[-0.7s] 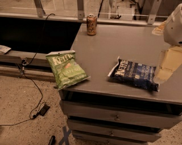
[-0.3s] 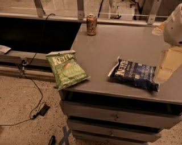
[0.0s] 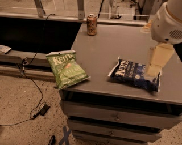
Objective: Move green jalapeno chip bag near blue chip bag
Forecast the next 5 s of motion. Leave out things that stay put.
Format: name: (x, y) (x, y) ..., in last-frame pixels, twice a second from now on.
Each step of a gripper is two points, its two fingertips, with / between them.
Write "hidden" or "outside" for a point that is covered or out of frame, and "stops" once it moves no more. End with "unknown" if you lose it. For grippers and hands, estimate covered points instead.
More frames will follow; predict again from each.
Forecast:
green jalapeno chip bag: (66, 69) (66, 69) (66, 69) (66, 69) (66, 69) (66, 70) (66, 72) (65, 64) (66, 50) (73, 34) (94, 25)
robot gripper: (149, 78)/(143, 30) (122, 69)/(114, 27) (106, 69)/(98, 31) (95, 73)/(88, 38) (83, 76)/(78, 46) (81, 79)/(76, 55) (78, 82)/(75, 64) (76, 71)/(75, 66) (77, 55)/(76, 51) (84, 40)/(83, 37) (103, 33)/(102, 29)

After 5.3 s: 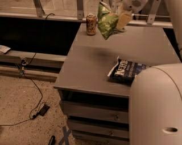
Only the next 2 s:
green jalapeno chip bag: (109, 22) (122, 25) (127, 32) (129, 41) (129, 49)
robot gripper: (118, 29)/(117, 26) (131, 32)/(129, 29) (137, 39)/(135, 35) (140, 47)/(138, 43) (141, 55)/(139, 50)

